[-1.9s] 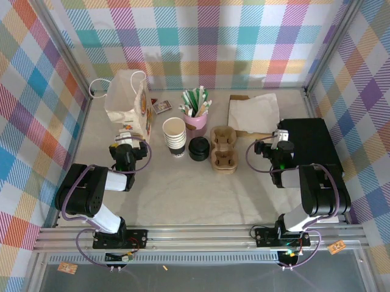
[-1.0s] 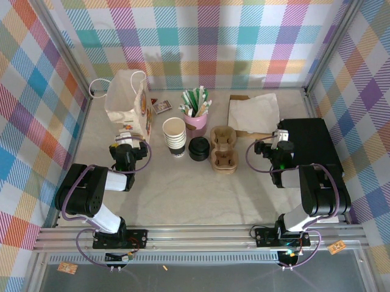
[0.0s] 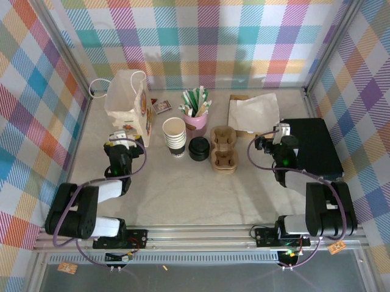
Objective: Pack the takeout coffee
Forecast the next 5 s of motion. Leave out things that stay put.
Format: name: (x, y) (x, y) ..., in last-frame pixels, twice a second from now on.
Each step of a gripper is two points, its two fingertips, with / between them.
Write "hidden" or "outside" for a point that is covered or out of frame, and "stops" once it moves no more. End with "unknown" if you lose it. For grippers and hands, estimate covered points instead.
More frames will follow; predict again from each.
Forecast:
robot's left gripper: (114, 141)/(136, 137) (113, 140)/(135, 138) (121, 134)/(143, 134) (131, 120)/(148, 118) (148, 127)/(159, 124) (160, 127)/(169, 124) (160, 129)/(167, 128) stops
robot's right gripper: (261, 135)/(281, 135) (259, 140)/(278, 137) (260, 132)/(280, 132) (241, 138)/(258, 140) (232, 145)/(244, 148) stops

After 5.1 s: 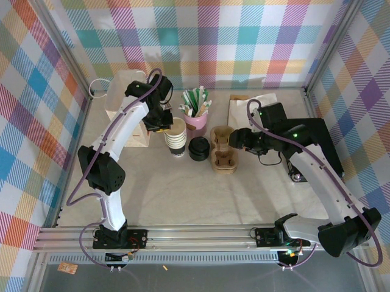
black paper coffee cup: (175, 132) (175, 132) (175, 132) (175, 129) (175, 123) (175, 117) (176, 122) (180, 169) (193, 175) (200, 182) (200, 187)
robot's left gripper: (163, 130)/(166, 130) (163, 130)/(165, 130) (164, 129)/(164, 129) (164, 126)/(164, 126) (162, 119)/(162, 119) (162, 116)/(163, 116) (161, 120)/(162, 120) (167, 165)/(167, 165) (180, 172)/(180, 172) (189, 178)/(189, 178) (189, 182)/(189, 182)
robot's right gripper: (230, 142)/(241, 146) (230, 140)/(241, 143) (230, 138)/(241, 142) (231, 137)/(242, 141) (232, 137)/(242, 141) (231, 135)/(238, 138) (226, 135)/(234, 139) (223, 134)/(233, 137) (219, 136)/(229, 137) (220, 134)/(230, 135) (218, 139)/(229, 139)

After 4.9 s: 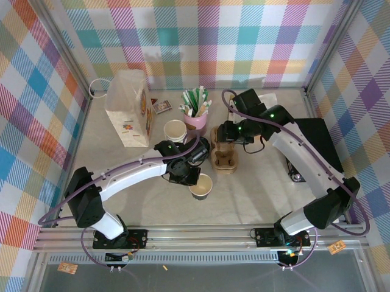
robot's left gripper: (189, 182)/(189, 182) (188, 183)/(188, 183) (183, 179)/(194, 181) (170, 164)/(184, 164) (141, 163)/(163, 157) (141, 162)/(164, 159) (151, 169)/(171, 164) (150, 172)/(171, 168) (148, 174)/(169, 170) (146, 175)/(169, 170) (145, 175)/(168, 169)
robot's right gripper: (219, 138)/(230, 139) (214, 139)/(224, 140) (212, 139)/(223, 140) (206, 137)/(220, 134) (197, 139)/(211, 130) (196, 146)/(209, 137) (196, 146)/(210, 138) (195, 145)/(208, 137) (194, 146)/(208, 137) stops

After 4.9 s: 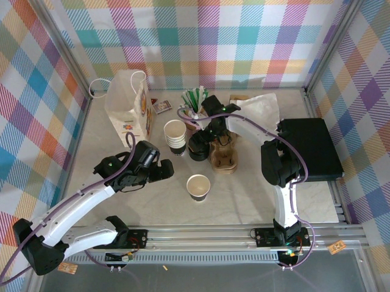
black plastic cup lid: (199, 146) (198, 146) (198, 146) (198, 146) (198, 145) (198, 144) (198, 146) (198, 150) (198, 164) (200, 175) (204, 181)
robot's left gripper: (145, 175)/(168, 169) (145, 176)/(167, 169) (145, 176)/(167, 169) (144, 175)/(166, 169) (143, 175)/(166, 169) (143, 175)/(166, 169) (143, 174)/(166, 170) (144, 172)/(166, 168) (146, 174)/(167, 171) (148, 177)/(169, 174) (149, 182)/(169, 178)
robot's right gripper: (193, 148)/(207, 139) (191, 150)/(205, 140) (192, 150)/(205, 140) (193, 149)/(203, 141) (193, 148)/(203, 140) (194, 147)/(203, 139) (195, 142)/(205, 134) (197, 149)/(208, 139) (193, 167)/(204, 155) (195, 178)/(207, 166) (199, 183)/(211, 171)

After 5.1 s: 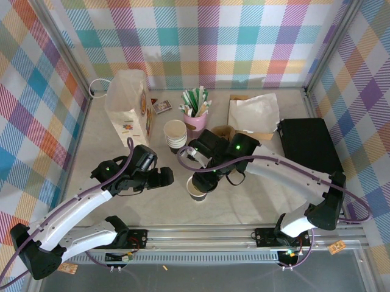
robot's right gripper: (199, 184)/(210, 172) (199, 185)/(210, 172) (197, 188)/(208, 175) (194, 188)/(204, 175) (194, 187)/(204, 174) (192, 188)/(202, 175) (192, 188)/(202, 174) (191, 189)/(202, 175) (192, 190)/(203, 175) (191, 191)/(204, 174) (193, 174)/(207, 163)

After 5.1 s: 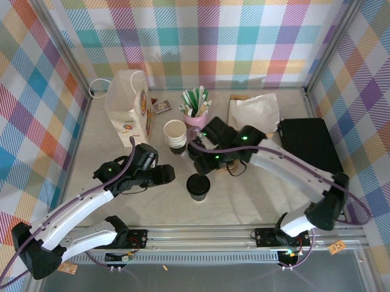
robot's left gripper: (159, 177)/(172, 174) (175, 177)/(181, 175) (177, 186)/(183, 184) (180, 187)/(185, 185) (182, 188)/(186, 186) stops
robot's right gripper: (200, 168)/(213, 160) (219, 177)/(224, 177) (212, 180)/(218, 180) (212, 181)/(217, 182) (211, 182)/(216, 183) (210, 183)/(214, 184) stops

